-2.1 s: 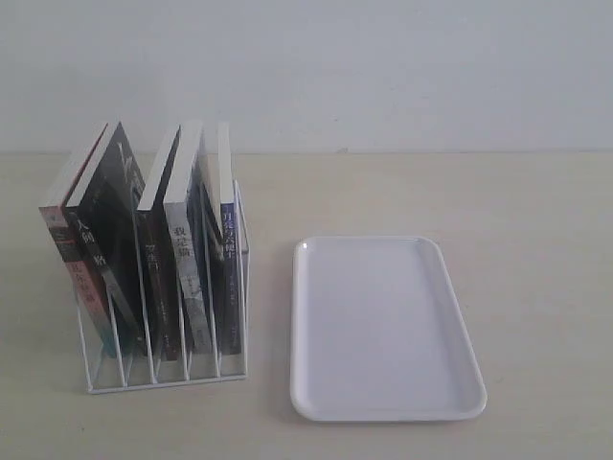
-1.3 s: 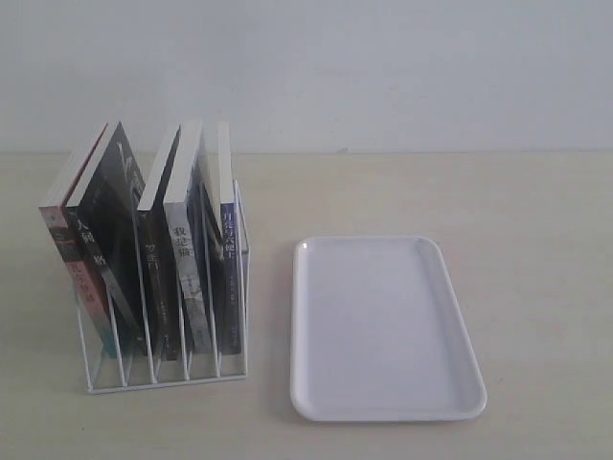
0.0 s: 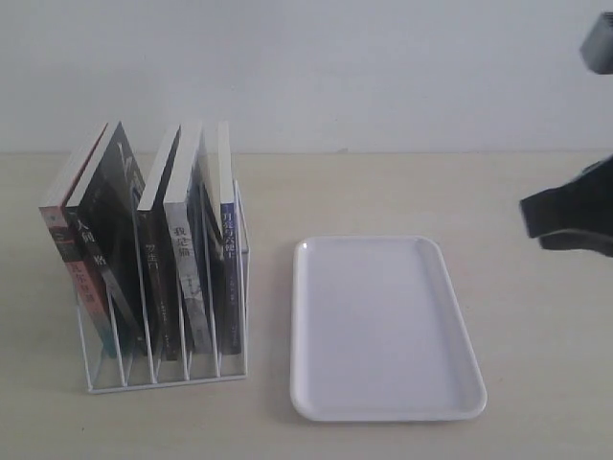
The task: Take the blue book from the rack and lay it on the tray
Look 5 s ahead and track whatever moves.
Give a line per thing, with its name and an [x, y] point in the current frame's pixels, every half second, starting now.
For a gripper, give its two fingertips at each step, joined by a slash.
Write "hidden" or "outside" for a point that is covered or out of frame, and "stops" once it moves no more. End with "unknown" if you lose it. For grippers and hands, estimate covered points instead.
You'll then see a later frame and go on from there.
grey-white book: [194, 238] [194, 238] [194, 238] [194, 238] [194, 238] [194, 237] [193, 236] [198, 234] [202, 234] [201, 222] [196, 192]
black book: [116, 237] [116, 237] [116, 237] [116, 237] [116, 237] [116, 237] [116, 237] [118, 237] [125, 239] [132, 239] [133, 239]
robot's right gripper: [534, 231]/[535, 230] [350, 147]/[353, 146] [146, 91]/[184, 87] [149, 115]/[184, 114] [156, 136]/[190, 134] [158, 156]/[190, 154] [153, 159]/[186, 156] [165, 158]/[197, 154] [172, 159]/[196, 155] [173, 156]/[195, 154] [167, 93]/[192, 93]

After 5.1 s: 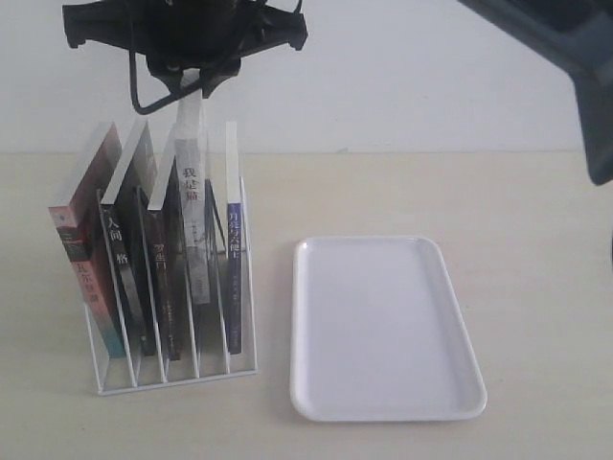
grey-white book: [194, 186] [194, 181] [194, 203] [194, 231] [199, 236] stops
robot's right gripper: [166, 88]/[192, 88] [164, 76]/[190, 76] [165, 115]/[190, 115] [164, 144]/[188, 142] [148, 141]/[187, 139] [85, 109]/[133, 109] [91, 160]/[134, 158] [91, 181]/[132, 179] [91, 182]/[132, 181] [105, 190]/[125, 188] [102, 163]/[122, 163]

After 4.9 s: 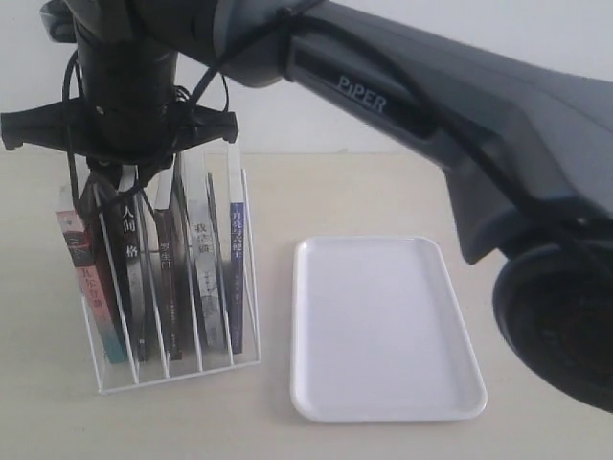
black book: [132, 240] [132, 239] [131, 238] [131, 240] [130, 243] [129, 234] [125, 208] [122, 194] [125, 233] [125, 233] [129, 238]
robot's right gripper: [106, 177]/[125, 176] [106, 169]/[125, 168] [110, 178]/[128, 178] [83, 170]/[129, 171] [83, 188]/[118, 187] [103, 187]/[118, 186] [96, 138]/[112, 138] [87, 120]/[103, 121] [93, 168]/[108, 167] [92, 169]/[108, 168] [88, 178]/[116, 176]

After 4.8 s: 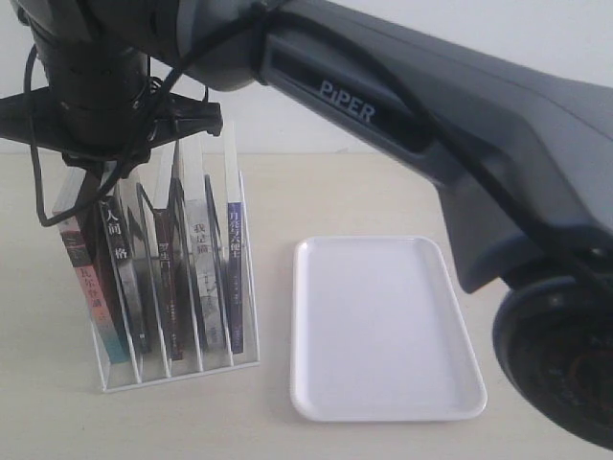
blue book: [233, 238] [233, 238] [233, 238] [233, 238] [233, 238] [234, 238] [235, 196] [268, 96] [356, 115] [382, 200] [365, 226]
black book: [125, 234] [133, 244] stops
robot's right gripper: [92, 169]/[108, 168] [71, 170]/[124, 168] outside/[117, 1] [176, 102]/[223, 98] [200, 156]/[243, 149] [212, 175]/[230, 172] [211, 120]/[226, 118] outside [364, 64]/[375, 51] [350, 183]/[354, 169] [323, 232]/[324, 218]

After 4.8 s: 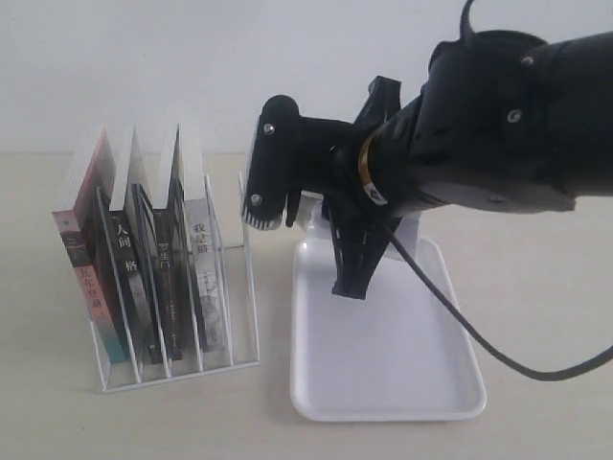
blue book: [362, 218] [370, 236] [373, 247] [375, 253] [376, 272] [376, 295] [376, 317] stops
robot's right gripper: [323, 207]/[325, 194] [333, 241]/[333, 228] [336, 255]/[336, 236] [343, 276]/[349, 237] [349, 258]/[360, 219] [357, 241]/[370, 201] [353, 244]/[377, 208] [350, 242]/[380, 212] [360, 232]/[371, 221] [382, 211]/[382, 211] [577, 185]/[577, 185]

